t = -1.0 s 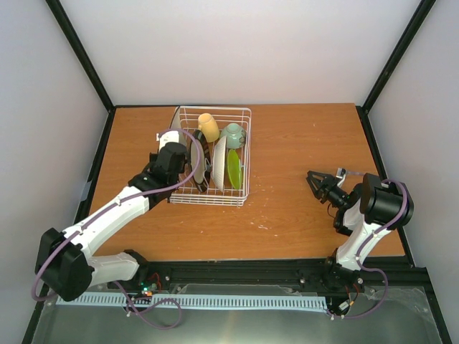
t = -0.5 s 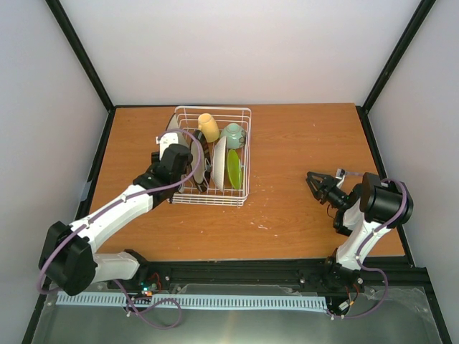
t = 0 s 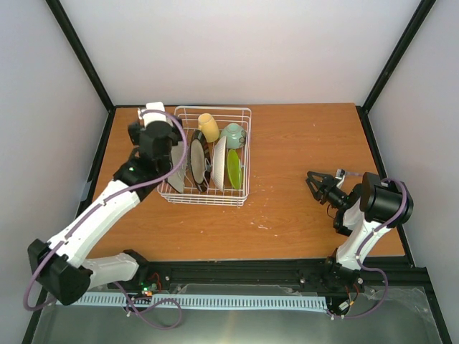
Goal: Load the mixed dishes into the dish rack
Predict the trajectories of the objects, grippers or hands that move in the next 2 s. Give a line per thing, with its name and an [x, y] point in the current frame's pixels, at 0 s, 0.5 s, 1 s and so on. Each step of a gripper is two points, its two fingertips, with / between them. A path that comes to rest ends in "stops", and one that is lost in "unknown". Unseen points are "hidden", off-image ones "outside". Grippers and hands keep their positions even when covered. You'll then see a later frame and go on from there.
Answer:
robot's left gripper: [139, 121]/[172, 116] [86, 88]/[130, 84] [108, 138]/[144, 135] [126, 134]/[160, 132] [184, 126]/[212, 131]
robot's right gripper: [308, 173]/[306, 179] [311, 164]/[309, 170] [313, 159]/[312, 164] [316, 153]/[316, 156] [314, 116]/[332, 119]

